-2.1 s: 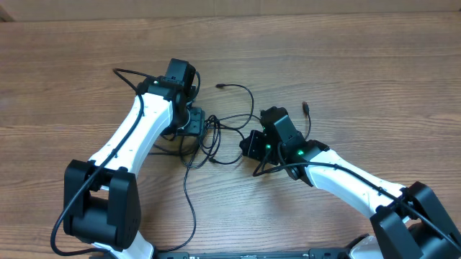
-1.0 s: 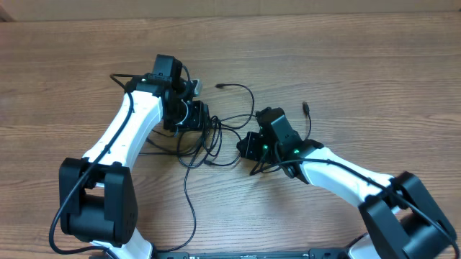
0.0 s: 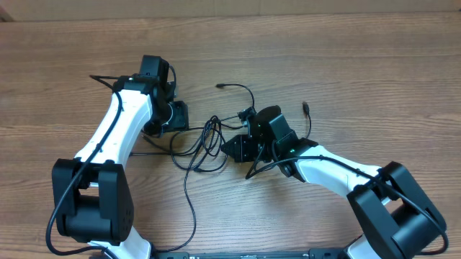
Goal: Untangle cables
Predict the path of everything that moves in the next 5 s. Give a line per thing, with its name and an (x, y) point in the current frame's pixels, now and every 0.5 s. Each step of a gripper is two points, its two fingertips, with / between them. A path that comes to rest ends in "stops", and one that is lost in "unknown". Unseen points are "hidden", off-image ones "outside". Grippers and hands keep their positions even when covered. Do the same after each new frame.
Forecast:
long black cable with silver plug: (184, 176) (184, 176) (184, 176) (184, 175) (183, 174) (183, 174) (184, 175) (185, 173) (187, 169) (188, 165) (188, 165)
thin black USB cable: (198, 131) (198, 131) (198, 131) (198, 131) (198, 131) (198, 131) (199, 132) (200, 131) (202, 127) (204, 124) (204, 124)
robot's left gripper: (168, 129)/(187, 126) (169, 134)/(189, 132) (166, 136)/(185, 135) (167, 139)/(173, 139) (151, 121)/(160, 120) (155, 121)/(177, 119) (185, 119)/(203, 124) (195, 119)/(210, 127) (192, 122)/(192, 122) (145, 133)/(147, 133) (145, 119)/(163, 114)
robot's right gripper: (225, 156)/(225, 156) (223, 155)/(223, 155) (222, 154)/(223, 154) (220, 155)/(226, 154) (226, 148)/(245, 151) (230, 144)/(253, 150) stops

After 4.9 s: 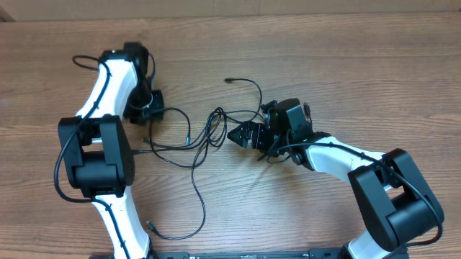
long black cable with silver plug: (188, 165) (188, 165) (188, 165) (188, 165) (189, 165) (190, 163) (196, 156) (202, 144) (213, 114) (218, 104) (221, 108)
thin black USB cable: (204, 124) (204, 124) (204, 124) (204, 124) (205, 124) (206, 123) (211, 119) (216, 114) (226, 99) (225, 94) (223, 94)
thin black cable with small plugs: (238, 134) (238, 134) (240, 131) (241, 130) (242, 130) (243, 129) (246, 126) (250, 122) (259, 112) (264, 109) (264, 109)
robot's left gripper: (147, 124)/(160, 121) (175, 111)/(175, 111) (219, 113)/(221, 113) (215, 118)/(222, 119) (216, 119)/(222, 120) (218, 120)/(223, 120) (222, 123)/(222, 123) (224, 98)/(224, 98) (222, 64)/(222, 64) (214, 66)/(214, 66) (204, 69)/(225, 82)
robot's right gripper: (231, 144)/(254, 150) (232, 144)/(255, 151) (255, 129)/(276, 143) (275, 120)/(293, 138) (275, 120)/(293, 137) (275, 120)/(293, 137) (275, 120)/(293, 137) (275, 120)/(293, 137) (275, 120)/(293, 137) (265, 122)/(278, 131) (265, 128)/(279, 136)

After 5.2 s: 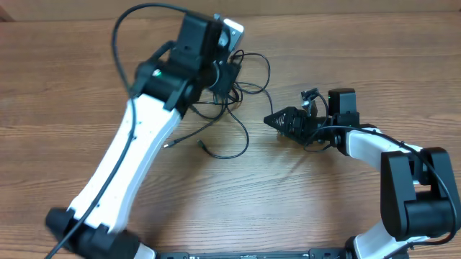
long black cable with silver plug: (222, 112) (221, 113) (220, 114) (220, 112) (226, 86) (228, 60) (212, 88) (206, 85) (206, 79) (207, 81) (207, 84)
thin black USB cable: (223, 96) (223, 96) (223, 96) (224, 95) (234, 84) (243, 81) (228, 114) (221, 109) (225, 101) (225, 104) (224, 110)
thin black cable with small plugs: (264, 109) (264, 109) (264, 109) (264, 109) (269, 103) (270, 101) (255, 116) (250, 114) (252, 110) (251, 112) (249, 115)
robot's left gripper: (214, 59)/(234, 69) (233, 59)/(252, 66) (236, 63)/(253, 70) (240, 64)/(240, 64) (232, 12)/(232, 12) outside outside (227, 7)/(227, 7) (212, 10)/(213, 10) (212, 13)/(212, 14) (212, 9)/(212, 9)
robot's right gripper: (266, 127)/(281, 135) (266, 126)/(281, 134) (266, 125)/(281, 133) (266, 125)/(281, 133) (263, 116)/(274, 127) (264, 107)/(266, 118) (245, 115)/(249, 129) (218, 115)/(228, 129) (221, 109)/(232, 123) (228, 106)/(237, 120) (218, 112)/(233, 128)

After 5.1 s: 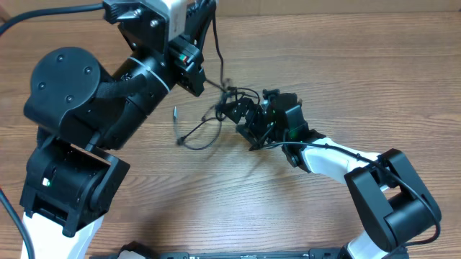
long black cable with silver plug: (207, 85) (204, 78) (185, 76) (169, 68) (166, 70) (165, 71) (166, 72) (164, 72) (158, 65) (153, 70) (131, 103)
thin black USB cable: (223, 112) (215, 115) (209, 116) (198, 121) (186, 145) (186, 145) (183, 146) (177, 146) (173, 141) (184, 140) (184, 140)
thin black cable with small plugs: (249, 115) (241, 121) (238, 121) (232, 120) (220, 135) (220, 135) (219, 135) (213, 136) (210, 136) (213, 137) (213, 137)
robot's left gripper: (211, 3)/(211, 3) outside outside outside outside outside outside outside outside outside outside
robot's right gripper: (222, 115)/(238, 132) (234, 116)/(254, 135) (235, 118)/(256, 134) (222, 120)/(242, 130) (211, 132)/(233, 140) (207, 146)/(227, 153) (192, 153)/(216, 155) (185, 152)/(211, 154) (189, 142)/(209, 141) (226, 129)/(244, 131) (225, 128)/(246, 131)

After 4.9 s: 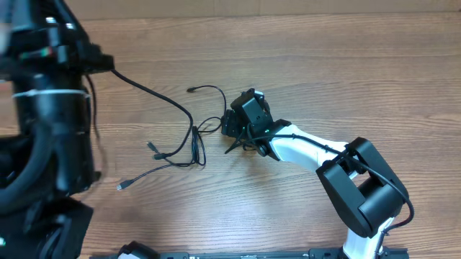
long black cable with silver plug: (130, 104) (139, 95) (132, 109) (122, 129) (117, 147) (122, 145) stops
robot's left gripper: outside outside (59, 29)/(60, 29) (44, 77)/(44, 77) (47, 110)/(47, 110) (58, 121)/(83, 94) (101, 112)/(101, 112) (118, 140)/(118, 140) (118, 150)/(118, 150) (109, 130)/(111, 129) (99, 166)/(127, 142)
robot's right gripper: (225, 128)/(246, 131) (229, 129)/(250, 131) (231, 126)/(255, 130) (230, 127)/(255, 130) stops

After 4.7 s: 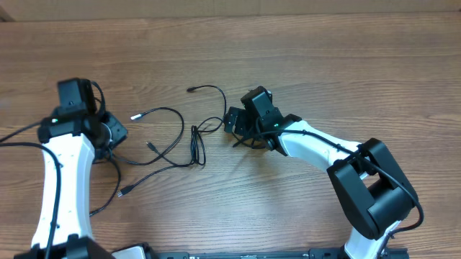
long black cable with silver plug: (121, 144) (121, 145) (121, 145) (118, 143) (94, 103) (53, 72) (58, 76) (77, 85) (75, 86) (72, 92) (72, 92)
robot's left gripper: (108, 145)/(118, 137) (101, 167)/(129, 144) (108, 169)/(130, 150) (111, 155)/(111, 155) (69, 113)/(69, 113) outside (44, 72)/(45, 72) (71, 98)/(72, 98) (53, 108)/(61, 106) (49, 105)/(75, 98) (94, 87)/(94, 87)

